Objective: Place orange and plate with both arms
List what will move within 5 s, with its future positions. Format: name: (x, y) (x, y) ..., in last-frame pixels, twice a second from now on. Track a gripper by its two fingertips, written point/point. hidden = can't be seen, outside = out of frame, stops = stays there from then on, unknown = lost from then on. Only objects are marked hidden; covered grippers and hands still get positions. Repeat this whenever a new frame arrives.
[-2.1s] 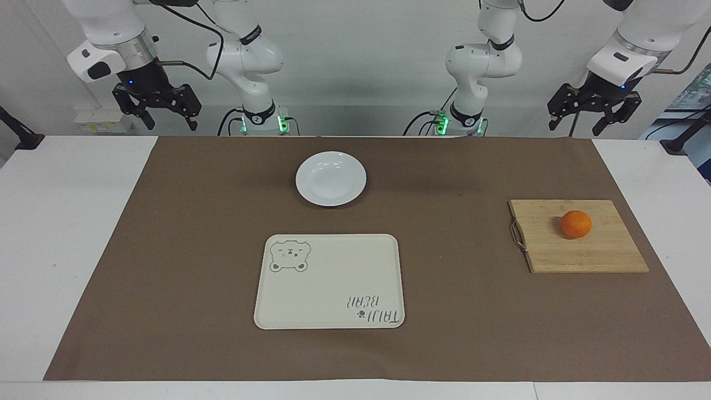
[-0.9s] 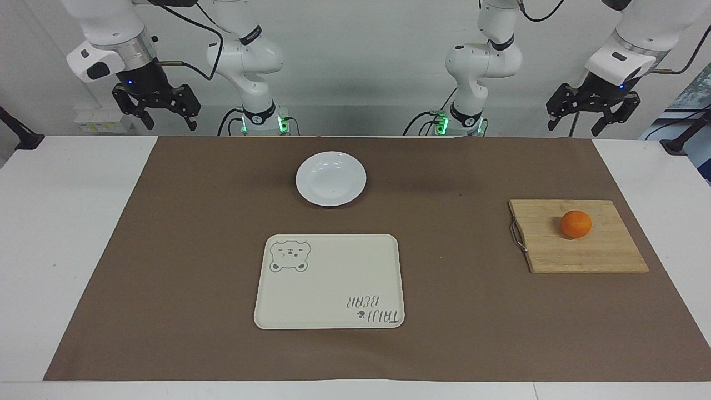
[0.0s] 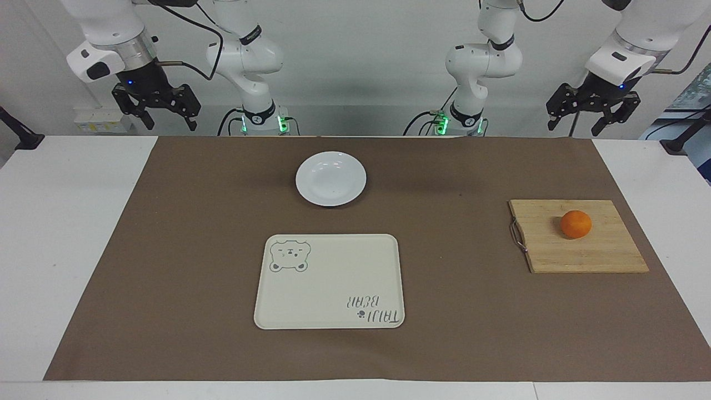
orange: (575, 223) (575, 223) (575, 223) (575, 223) (575, 223) (575, 224) (578, 224) (578, 224) (573, 218) (506, 219) (425, 201)
robot's left gripper: (554, 127)/(594, 132) (554, 127)/(594, 132) (562, 142)/(602, 145) (575, 175)/(612, 178) (576, 208)/(611, 211) (569, 220)/(602, 223) (570, 227)/(601, 229) (564, 227)/(591, 230) (563, 220)/(588, 224) (495, 221)/(520, 228) (411, 202)/(435, 206)

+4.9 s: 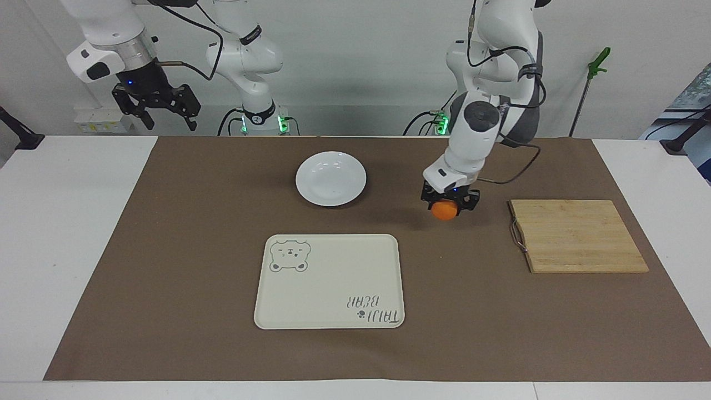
orange: (444, 208) (373, 181) (336, 174) (330, 176) stops
robot's left gripper: (431, 209)/(456, 214) (360, 183)/(383, 187) (322, 175)/(344, 181) (316, 175)/(341, 182) (319, 171)/(346, 178) (362, 179)/(393, 183) (445, 198)/(478, 204) (504, 190)/(539, 196) (539, 151)/(580, 157) (548, 142)/(590, 149) (549, 144)/(591, 150)
robot's right gripper: (153, 126)/(192, 128) (153, 126)/(192, 128) (153, 126)/(192, 128) (153, 126)/(192, 128) (153, 127)/(192, 128) (153, 127)/(192, 128) (153, 127)/(192, 128) (188, 144)/(223, 140) (244, 182)/(268, 177) (281, 199)/(303, 194) (289, 197)/(307, 188)

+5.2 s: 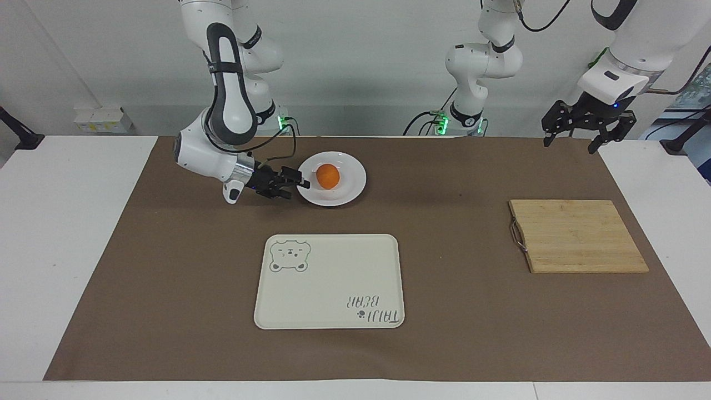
orange: (328, 177) (328, 177) (328, 177) (328, 177) (329, 177) (334, 176) (338, 177) (344, 178) (347, 176) (325, 172) (335, 188)
white plate: (331, 179) (331, 179) (331, 179) (331, 179) (332, 179) (336, 179) (338, 180) (337, 181) (332, 181) (323, 187) (322, 202)
robot's right gripper: (292, 196)/(309, 186) (292, 187)/(307, 177) (291, 183)/(306, 172) (296, 180)/(311, 170) (300, 178)/(314, 168) (308, 176)/(313, 172) (310, 174)/(311, 174) (307, 177)/(308, 176) (298, 175)/(299, 174) (291, 185)/(292, 185) (288, 202)/(289, 202)

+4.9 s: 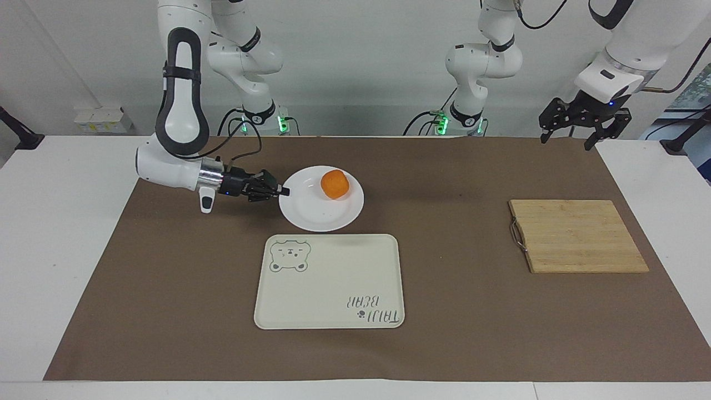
orange: (334, 184) (343, 212) (354, 241) (357, 256) (358, 270) (356, 268) (355, 262) (349, 257) (342, 254) stops
white plate: (321, 199) (328, 227) (337, 255) (339, 268) (339, 279) (339, 280) (338, 275) stops
robot's right gripper: (288, 200)/(289, 200) (294, 221)/(294, 220) (304, 251)/(304, 250) (303, 269)/(304, 268) (305, 269)/(305, 269) (305, 266)/(306, 266) (304, 263)/(305, 263) (300, 264)/(307, 260) (287, 263)/(302, 256) (267, 261)/(286, 252) (224, 253)/(255, 247)

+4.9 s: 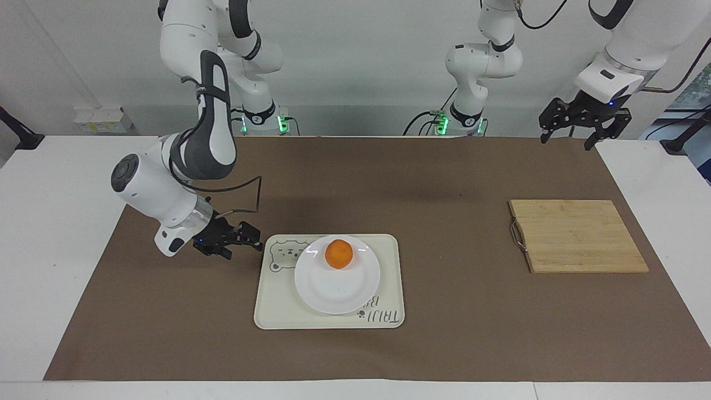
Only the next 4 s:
robot's right gripper: (229, 255)/(258, 248) (196, 236)/(231, 231) (157, 202)/(193, 201) (139, 162)/(178, 163) (133, 134)/(173, 136) (135, 118)/(175, 121) (149, 119)/(187, 122) stops

